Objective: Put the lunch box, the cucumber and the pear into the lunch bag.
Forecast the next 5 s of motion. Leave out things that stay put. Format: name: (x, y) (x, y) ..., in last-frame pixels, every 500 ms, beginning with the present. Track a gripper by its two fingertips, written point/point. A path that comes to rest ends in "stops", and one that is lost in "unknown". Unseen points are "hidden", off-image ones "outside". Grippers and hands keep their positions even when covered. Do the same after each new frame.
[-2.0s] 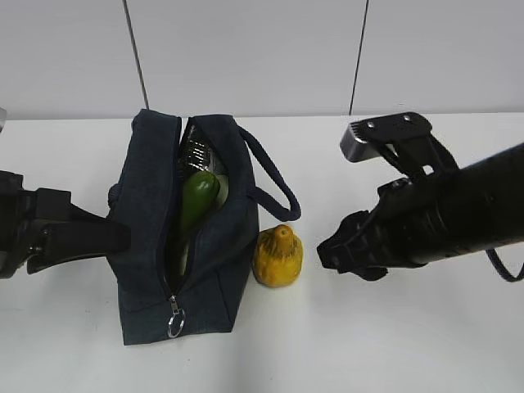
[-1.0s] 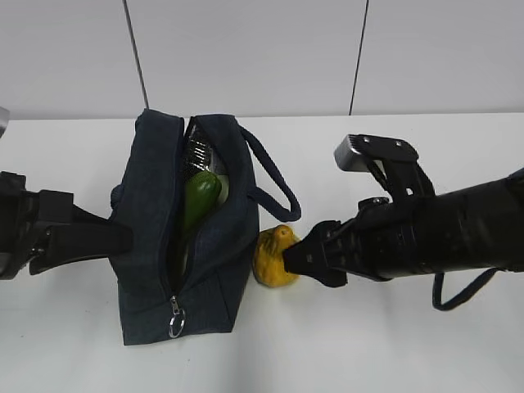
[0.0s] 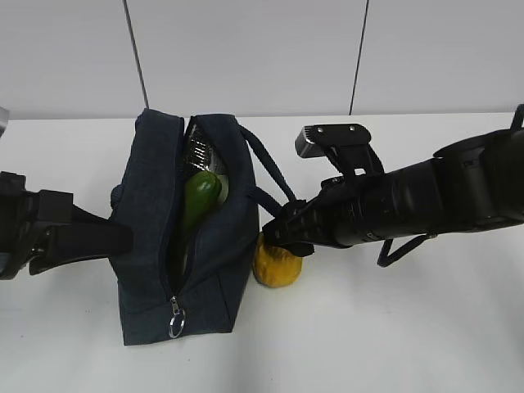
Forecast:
yellow pear: (278, 257) (278, 257) (277, 255) (277, 253) (280, 259) (284, 279) (282, 289) (274, 256) (250, 190) (207, 105) (195, 135)
robot's right gripper: (268, 234)/(298, 226) (269, 251)/(299, 242) (275, 249)/(296, 243) (277, 249)/(294, 243) (281, 243)/(296, 235) (286, 281)/(300, 270) (291, 285)/(304, 272) (297, 257)/(310, 241) (273, 178)/(289, 166) (227, 99)/(245, 96) (214, 133)/(229, 127)

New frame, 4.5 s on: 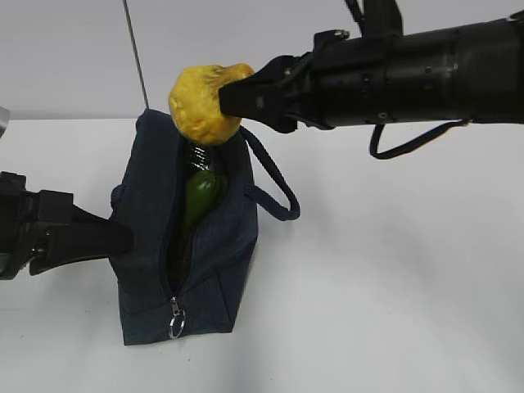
yellow pear: (208, 104) (195, 133) (183, 163) (191, 181) (184, 196) (183, 196) (183, 196) (183, 196) (186, 196) (194, 195) (226, 197)
dark blue lunch bag: (185, 228) (185, 226) (186, 224) (189, 221) (189, 221) (187, 221) (186, 222) (186, 223) (193, 219) (207, 209) (247, 206)
green cucumber: (193, 211) (194, 215) (195, 219) (198, 223) (199, 222) (197, 222) (195, 222) (195, 222) (196, 225) (202, 228) (241, 232)
pale green lunch box: (201, 224) (202, 226) (203, 227) (207, 226) (208, 225) (206, 225) (204, 225) (204, 225) (210, 223) (223, 217) (256, 215)
robot's left gripper: (127, 241)/(127, 241) (128, 235)/(128, 235) (129, 227)/(129, 227) (132, 218)/(132, 218) (131, 218)/(131, 218) (129, 217)/(129, 217) (127, 217)/(128, 217) (127, 220)/(127, 220) (126, 220)/(126, 220) (132, 207)/(132, 207) (194, 195)/(194, 195)
robot's right gripper: (229, 99)/(247, 95) (213, 132)/(228, 126) (195, 160)/(209, 148) (196, 172)/(219, 149) (199, 85)/(236, 72) (237, 149)/(270, 145) (267, 160)/(300, 166) (240, 158)/(270, 167) (248, 174)/(259, 177) (272, 171)/(273, 171) (326, 162)/(327, 162)

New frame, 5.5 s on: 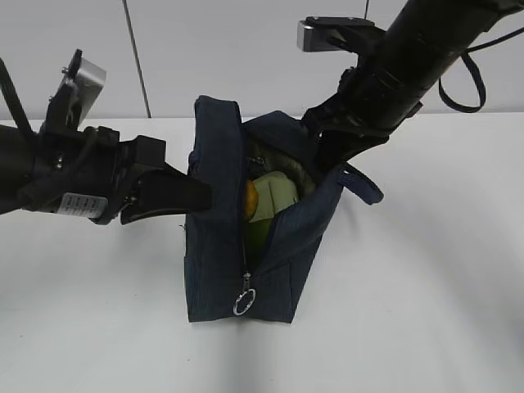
dark blue lunch bag: (256, 210) (251, 219) stops
green cucumber: (253, 238) (248, 264) stops
robot's left gripper: (207, 199)/(208, 198) (203, 200)/(218, 189) (193, 199)/(211, 189) (161, 187)/(178, 185) (153, 216)/(169, 222) (154, 221)/(168, 227) (161, 226)/(170, 229) (160, 205)/(171, 207) (159, 196)/(173, 197) (174, 212)/(191, 217) (187, 204)/(207, 208)
robot's right gripper: (326, 163)/(328, 162) (279, 163)/(311, 157) (281, 152)/(315, 146) (298, 149)/(333, 145) (350, 142)/(386, 133) (423, 260)/(456, 233) (430, 283)/(463, 256) (391, 291)/(421, 278) (374, 340)/(397, 313) (364, 297)/(389, 278) (337, 363)/(360, 339)

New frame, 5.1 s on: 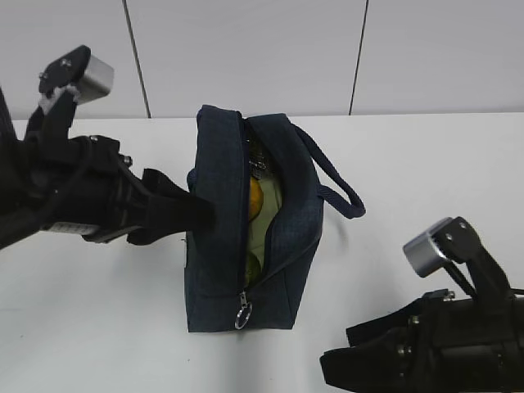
yellow pear: (243, 198) (243, 198) (243, 198) (247, 198) (251, 197) (256, 198) (260, 198) hidden hidden hidden hidden
dark blue lunch bag: (251, 220) (251, 220) (251, 220) (255, 219) (260, 218) (264, 217) (271, 214) stops
pale green lunch box: (262, 223) (262, 223) (262, 223) (266, 223) (272, 222) (275, 222) stops
robot's left gripper: (189, 211)/(209, 215) (197, 217)/(214, 219) (207, 222)/(212, 222) (222, 219)/(222, 219) (224, 220)/(224, 220) (227, 220)/(227, 220) (234, 220)/(234, 220) stops
robot's right gripper: (328, 370)/(350, 345) (305, 356)/(324, 331) (298, 346)/(314, 318) (274, 345)/(287, 315) (261, 330)/(275, 298) (249, 328)/(263, 295) (250, 316)/(266, 284) (248, 312)/(265, 282) (253, 310)/(271, 284) (257, 293)/(272, 276) (263, 295)/(279, 272)

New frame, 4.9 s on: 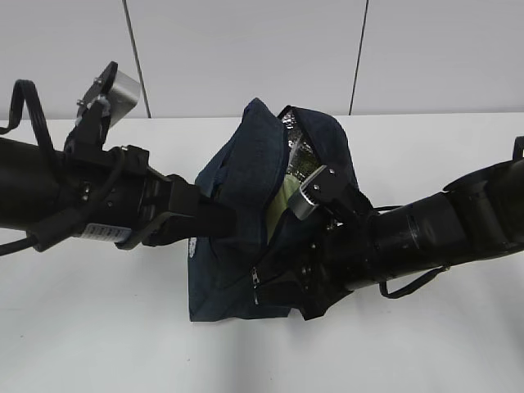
robot's right gripper: (263, 291)/(278, 272) (254, 301)/(274, 272) (250, 292)/(271, 269) (263, 289)/(274, 276) (271, 300)/(278, 288) (270, 309)/(277, 297) (274, 305)/(274, 305) (267, 320)/(278, 299) (251, 313)/(266, 290) (256, 295)/(277, 275) (269, 289)/(274, 284)

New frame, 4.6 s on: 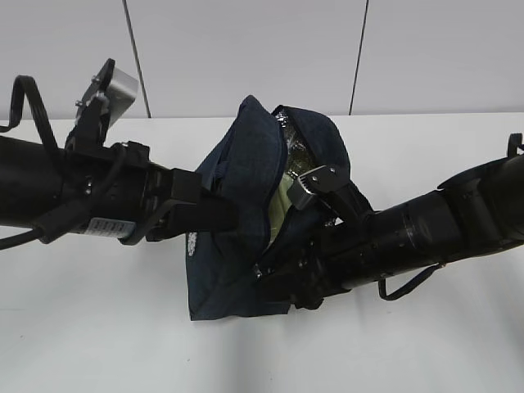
robot's right gripper: (260, 289)/(276, 274) (268, 294)/(272, 288) (260, 308)/(276, 286) (252, 291)/(272, 273) (262, 295)/(268, 289) (267, 308)/(272, 301) (270, 305)/(271, 305) (264, 317)/(277, 298) (259, 316)/(277, 292) (255, 294)/(276, 277) (267, 296)/(277, 287)

